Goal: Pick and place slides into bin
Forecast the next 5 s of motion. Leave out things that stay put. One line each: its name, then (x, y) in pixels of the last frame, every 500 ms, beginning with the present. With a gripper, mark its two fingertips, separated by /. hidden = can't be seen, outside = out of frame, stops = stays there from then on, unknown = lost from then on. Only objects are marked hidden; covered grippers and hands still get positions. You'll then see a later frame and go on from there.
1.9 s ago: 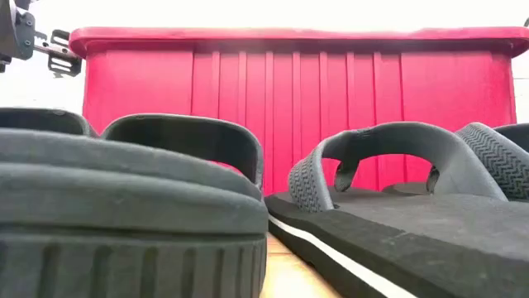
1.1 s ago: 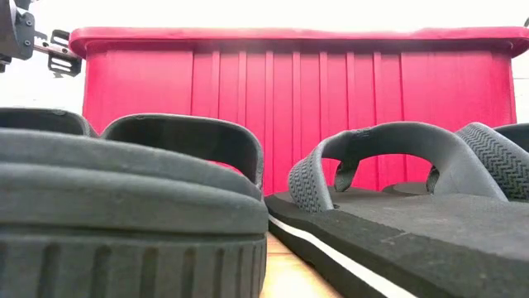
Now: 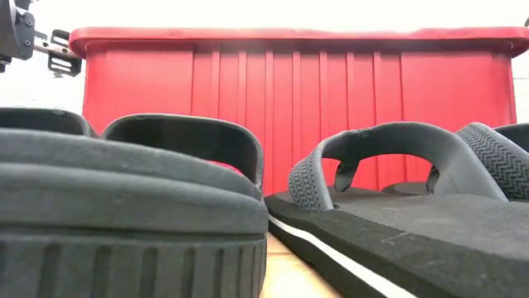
left gripper: (103, 73)/(103, 55) (103, 73)/(103, 55) (103, 73)/(103, 55) (103, 73)/(103, 55) (103, 73)/(103, 55) (110, 68)/(110, 50) (116, 65)/(116, 46) outside outside outside outside

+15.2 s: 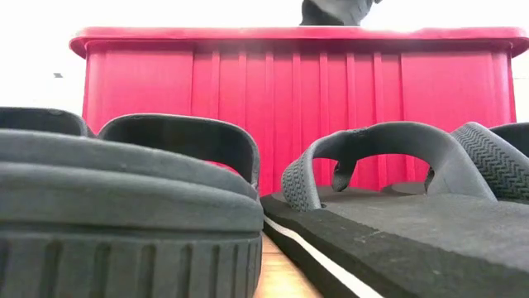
right gripper: (347, 17)/(357, 18) (344, 79)/(354, 80) (339, 97)/(348, 99) (333, 116)/(343, 118) (334, 140)/(349, 142) (329, 145)/(360, 147) (329, 145)/(360, 147) (341, 115)/(372, 117) (372, 47)/(393, 47) (392, 12)/(397, 10) outside

